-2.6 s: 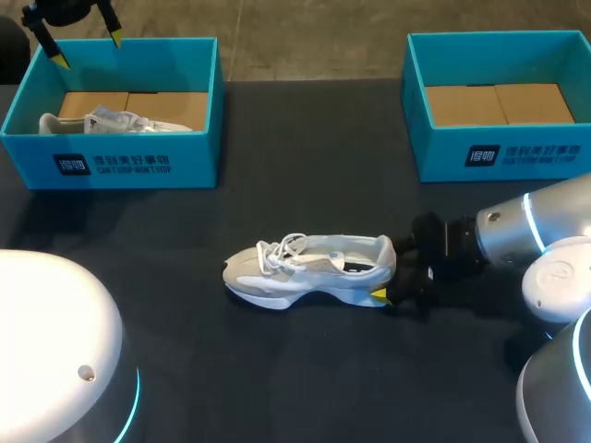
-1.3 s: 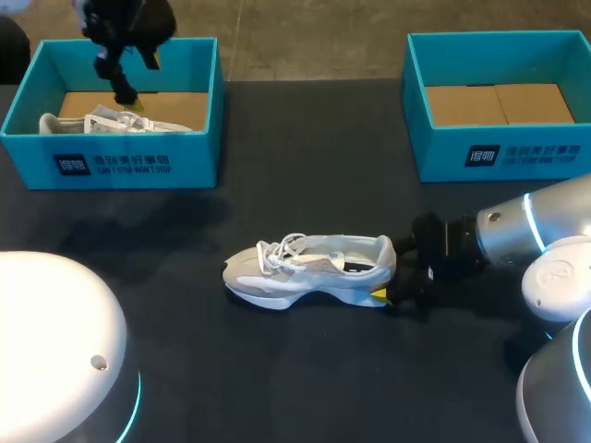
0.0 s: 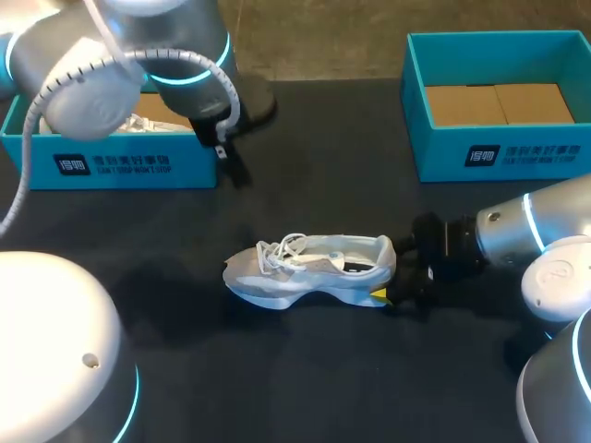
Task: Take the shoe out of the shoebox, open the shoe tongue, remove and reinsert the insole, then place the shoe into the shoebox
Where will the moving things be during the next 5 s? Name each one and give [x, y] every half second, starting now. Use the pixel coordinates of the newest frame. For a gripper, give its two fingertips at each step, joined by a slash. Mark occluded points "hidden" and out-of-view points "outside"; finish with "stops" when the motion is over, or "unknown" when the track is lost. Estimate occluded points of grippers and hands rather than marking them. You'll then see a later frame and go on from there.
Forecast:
robot's left gripper: [225, 140]/[244, 182] [234, 151]/[250, 193] [231, 151]/[259, 187] [231, 163]/[276, 182] [250, 186]/[299, 196] [276, 209]/[326, 217] [290, 226]/[340, 227] [296, 230]/[346, 234] [300, 237]/[349, 245] [304, 231]/[350, 245] [310, 237]/[354, 254]

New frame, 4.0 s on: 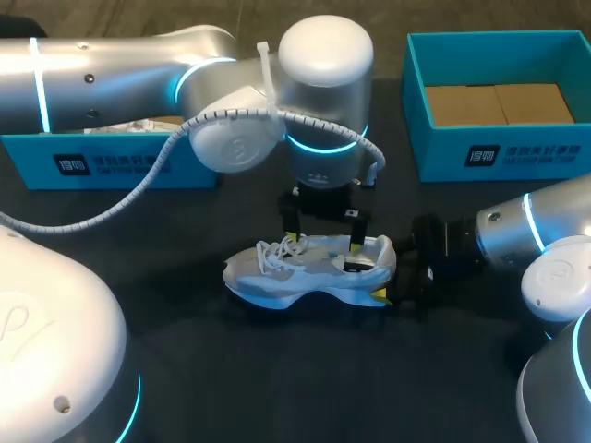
robot's left gripper: [300, 237]/[349, 245] [304, 231]/[350, 245] [310, 237]/[354, 254] [303, 252]/[347, 268] [286, 252]/[332, 262] [270, 247]/[318, 254] [269, 239]/[318, 244] [270, 236]/[320, 240] [296, 243]/[310, 244] [286, 237]/[288, 237] [263, 234]/[265, 234]

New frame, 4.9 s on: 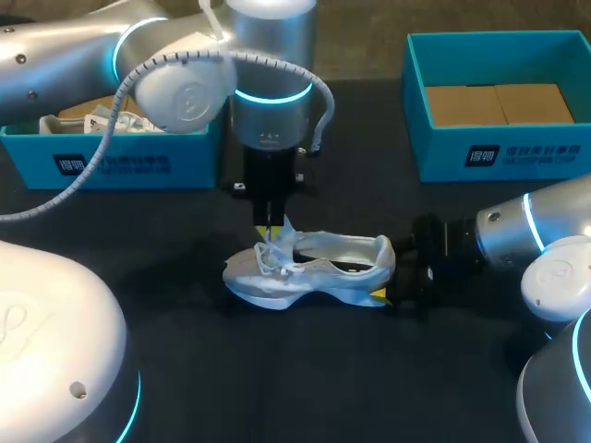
robot's left gripper: [268, 234]/[271, 234] [246, 242]/[249, 242] [236, 262]/[239, 262] [226, 258]/[260, 257] [238, 228]/[287, 237] [259, 193]/[294, 215] [307, 193]/[310, 199] [333, 216]/[333, 217] [331, 221]/[331, 222] [337, 237]/[337, 237] [345, 257]/[345, 257]

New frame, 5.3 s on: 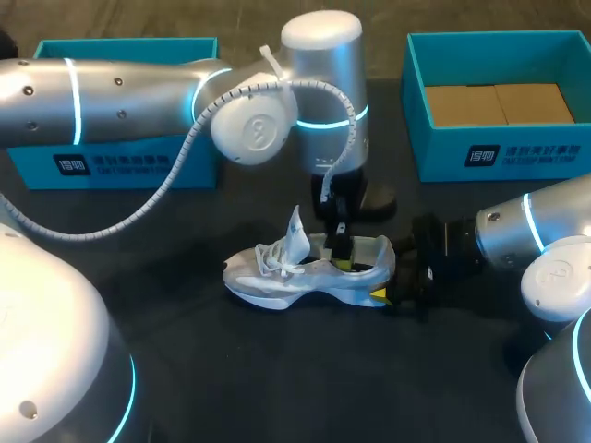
blue and black insole: [313, 276] [313, 276] [313, 276] [313, 276] [313, 276] [313, 276] [313, 274] [314, 269] [315, 263] [316, 258] [328, 254]
robot's left gripper: [345, 266]/[345, 266] [344, 275]/[343, 278] [344, 273]/[341, 283] [344, 272]/[340, 285] [340, 276]/[339, 278] [336, 270]/[336, 271] [334, 270]/[334, 271] [333, 267]/[333, 268] [334, 256]/[333, 257] [333, 243]/[333, 244] [352, 236]/[351, 237]

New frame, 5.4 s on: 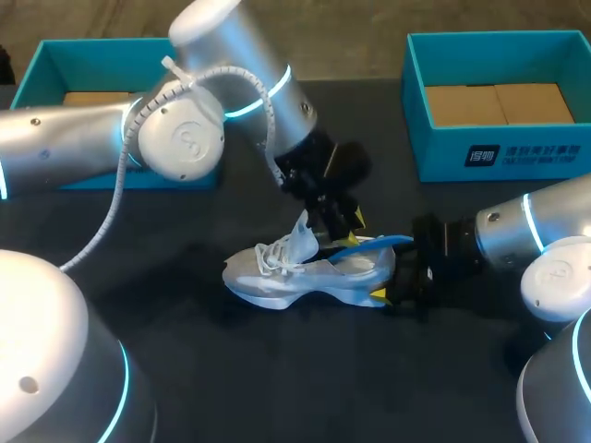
blue and black insole: [336, 257] [336, 257] [336, 257] [336, 257] [337, 255] [340, 251] [350, 243] [356, 230] [358, 210] [356, 200] [353, 191]
robot's left gripper: [358, 229]/[354, 243] [351, 231]/[348, 247] [346, 235]/[344, 254] [353, 235]/[352, 256] [360, 237]/[359, 256] [365, 245]/[364, 248] [373, 233]/[372, 235] [377, 221]/[375, 223] [375, 199]/[373, 200] [360, 179]/[357, 180] [356, 182]/[354, 184]

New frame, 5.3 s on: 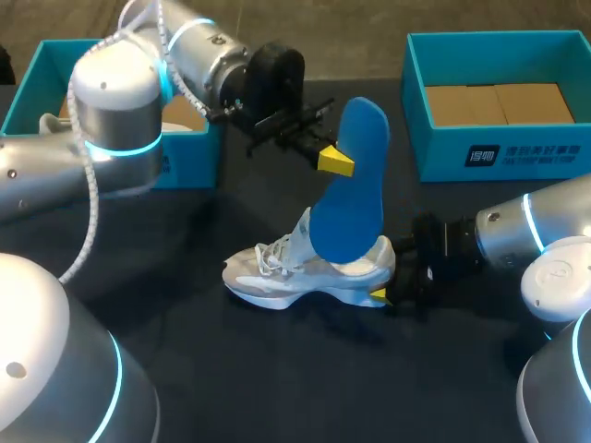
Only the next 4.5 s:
blue and black insole: [352, 185] [342, 182] [333, 180] [328, 169] [329, 170] [332, 177] [333, 191] [334, 206] [334, 214] [334, 214]
robot's left gripper: [356, 165]/[354, 167] [346, 147]/[344, 148] [337, 144]/[336, 144] [336, 127]/[335, 127] [335, 127]/[334, 127] [341, 149]/[340, 149] [332, 170]/[331, 170] [339, 169]/[337, 169] stops
robot's right gripper: [372, 296]/[375, 262] [372, 296]/[375, 262] [372, 296]/[375, 262] [372, 296]/[375, 262] [372, 296]/[375, 262] [372, 296]/[375, 262] [372, 296]/[375, 262] [372, 296]/[375, 262] [372, 298]/[375, 261] [383, 290]/[385, 251]

